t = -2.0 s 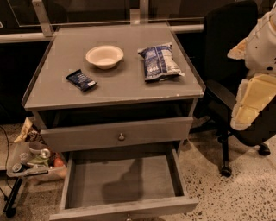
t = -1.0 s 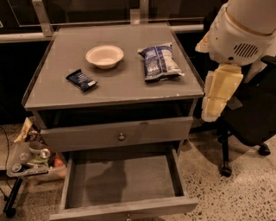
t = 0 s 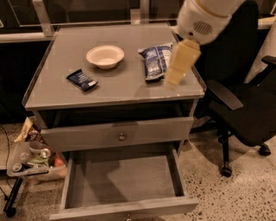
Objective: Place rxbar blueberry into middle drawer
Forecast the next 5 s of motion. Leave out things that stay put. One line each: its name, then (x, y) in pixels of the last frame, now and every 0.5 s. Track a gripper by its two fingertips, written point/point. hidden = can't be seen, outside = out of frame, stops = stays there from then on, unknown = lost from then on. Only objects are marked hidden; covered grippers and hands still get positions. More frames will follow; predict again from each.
robot gripper with yellow fingers: (169, 88)/(171, 29) (149, 78)/(156, 24) (136, 77)/(144, 25) (114, 77)/(124, 28) (104, 80)/(114, 35) (91, 86)/(102, 43) (73, 92)/(83, 51) (72, 93)/(83, 55) (72, 94)/(85, 59) (72, 95)/(86, 62) (68, 96)/(83, 63)

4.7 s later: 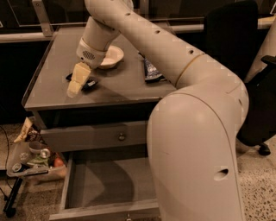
dark blue rxbar blueberry snack bar: (82, 80) (82, 80) (82, 80) (82, 80) (82, 80) (81, 82) (80, 84) (80, 85) (81, 86) (84, 87) (89, 95)
robot gripper with yellow fingers: (71, 95)/(85, 62) (67, 96)/(81, 63) (66, 96)/(80, 63) (68, 96)/(81, 64) (69, 96)/(82, 66) (72, 94)/(81, 71) (74, 91)/(80, 77) (75, 89)/(79, 80) (76, 90)/(80, 81) (78, 90)/(83, 82) (83, 99)/(88, 91)

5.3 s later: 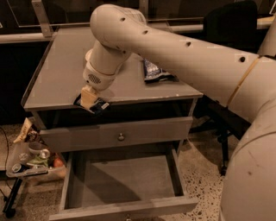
dark blue rxbar blueberry snack bar: (91, 104) (91, 104) (98, 116) (109, 133) (113, 143) (116, 155) (119, 166) (119, 168) (119, 172) stops
robot gripper with yellow fingers: (85, 108)/(90, 100) (85, 108)/(90, 100) (90, 119)/(95, 111) (100, 134)/(106, 127) (105, 145)/(111, 137) (108, 157)/(114, 150) (113, 167)/(118, 161) (113, 168)/(118, 162) (114, 174)/(119, 167) stops

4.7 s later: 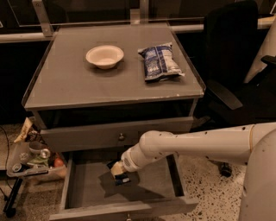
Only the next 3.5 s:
dark blue rxbar blueberry snack bar: (119, 172) (119, 171) (120, 171) (120, 172) (120, 172) (120, 172) (118, 176) (117, 183)
robot gripper with yellow fingers: (113, 174)/(119, 168) (114, 173)/(119, 167) (114, 172)/(120, 167) (115, 173)/(120, 167) (115, 172)/(120, 167) (115, 172)/(120, 167) (111, 172)/(121, 164) (105, 173)/(123, 159)

